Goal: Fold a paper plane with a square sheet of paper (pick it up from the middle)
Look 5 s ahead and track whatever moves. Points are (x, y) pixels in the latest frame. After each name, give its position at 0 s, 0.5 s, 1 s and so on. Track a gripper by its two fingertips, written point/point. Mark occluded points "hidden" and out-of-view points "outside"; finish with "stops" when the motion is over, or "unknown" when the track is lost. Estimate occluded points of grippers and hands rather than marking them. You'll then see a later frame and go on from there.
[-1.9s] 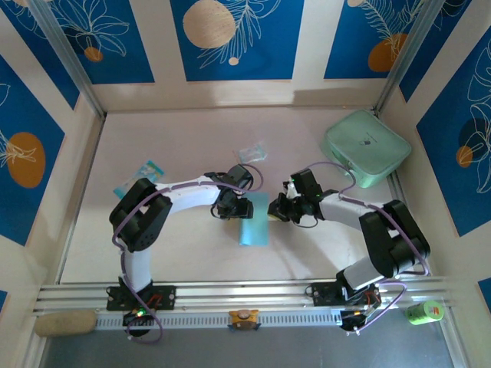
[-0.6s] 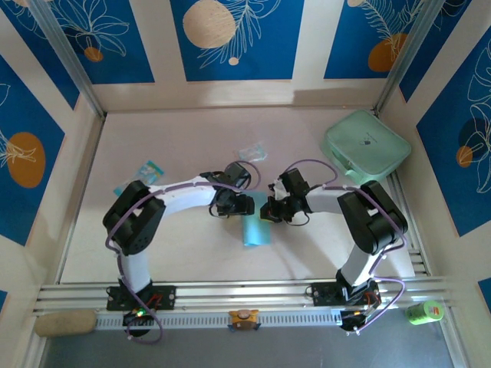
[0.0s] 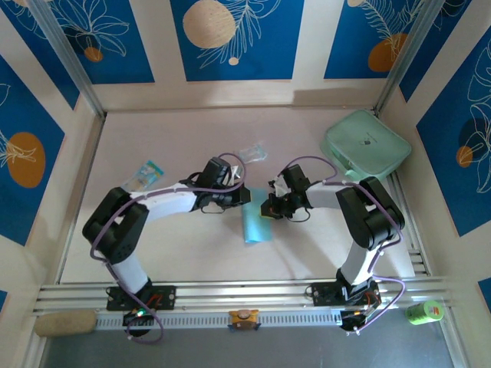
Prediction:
robot's left gripper: (250, 199)/(250, 199) (251, 205)/(251, 205) (245, 212)/(245, 212) (246, 203)/(246, 203) (245, 201)/(245, 201) (244, 197)/(244, 197) (241, 193)/(241, 193) (236, 188)/(236, 188) (248, 193)/(248, 193) (249, 216)/(249, 216) (244, 220)/(244, 220)

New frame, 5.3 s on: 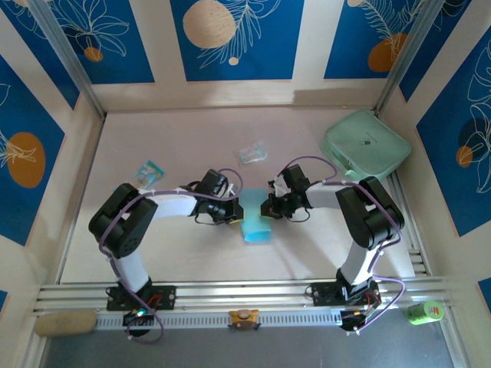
robot's left gripper: (243, 219)/(243, 219) (246, 227)/(246, 227) (242, 229)/(242, 229) (247, 234)/(247, 234) (244, 237)/(244, 237) (248, 237)/(248, 237) (244, 247)/(244, 247) (239, 219)/(239, 219) (251, 190)/(251, 190) (248, 195)/(248, 195) (247, 195)/(247, 195)
robot's right gripper: (262, 214)/(262, 214) (262, 214)/(262, 214) (262, 215)/(262, 215) (262, 215)/(262, 215) (262, 215)/(262, 215) (262, 215)/(262, 215) (262, 215)/(262, 215) (256, 212)/(257, 212) (268, 216)/(277, 220) (266, 230)/(275, 236) (265, 232)/(274, 237)

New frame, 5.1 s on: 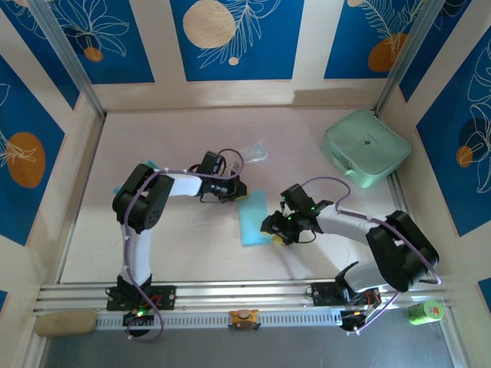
robot's left gripper: (247, 195)/(247, 195) (247, 195)/(247, 195) (247, 195)/(247, 195) (248, 195)/(248, 195) (248, 195)/(248, 195) (247, 195)/(248, 194) (243, 191)/(250, 187) (244, 194)/(252, 194) (252, 223)/(263, 232) (259, 227)/(270, 244) (256, 225)/(263, 236)
robot's right gripper: (264, 232)/(274, 238) (262, 233)/(272, 239) (264, 236)/(274, 242) (258, 228)/(268, 234) (256, 218)/(264, 223) (255, 213)/(259, 216) (257, 213)/(257, 213) (260, 209)/(262, 211) stops

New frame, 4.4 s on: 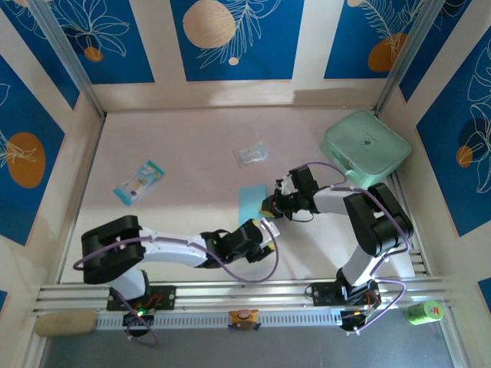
robot's left gripper: (258, 227)/(269, 244) (256, 224)/(264, 237) (258, 231)/(258, 231) (262, 224)/(262, 224) (263, 223)/(263, 223) (261, 225)/(261, 225) (254, 222)/(254, 222) (250, 224)/(250, 224) stops
robot's right gripper: (260, 210)/(261, 211) (260, 210)/(261, 211) (261, 209)/(263, 211) (276, 201)/(282, 206) (278, 219)/(278, 219) (269, 228)/(269, 228) (269, 231)/(269, 231) (268, 231)/(268, 231) (265, 229)/(265, 229) stops

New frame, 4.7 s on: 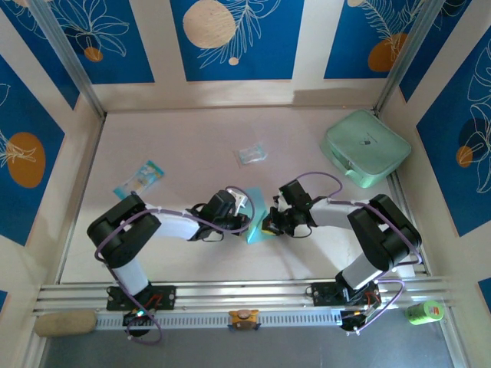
robot's right gripper: (264, 230)/(264, 230) (264, 230)/(264, 230) (264, 230)/(264, 230) (264, 230)/(264, 230) (264, 230)/(264, 230) (264, 230)/(264, 230) (264, 230)/(264, 230) (264, 230)/(264, 230) (264, 230)/(264, 230) (259, 218)/(259, 218) (255, 220)/(255, 220)

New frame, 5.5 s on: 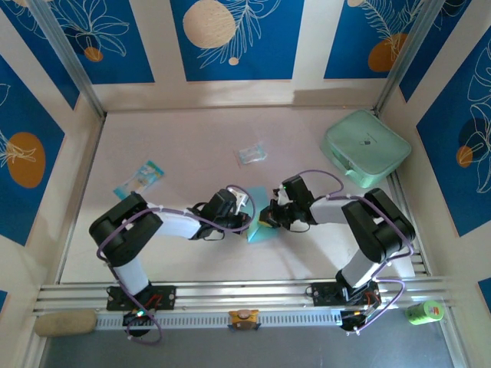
robot's left gripper: (249, 221)/(249, 221) (249, 221)/(249, 221) (249, 221)/(249, 221) (249, 221)/(249, 221) (249, 221)/(249, 221) (246, 221)/(250, 222) (251, 220)/(252, 221) (257, 231)/(258, 231) (257, 234)/(258, 234) (256, 236)/(257, 236) (255, 240)/(255, 240)
robot's right gripper: (259, 220)/(259, 220) (265, 216)/(265, 216) (268, 211)/(268, 211) (270, 211)/(270, 211) (258, 215)/(258, 215) (259, 221)/(259, 221) stops

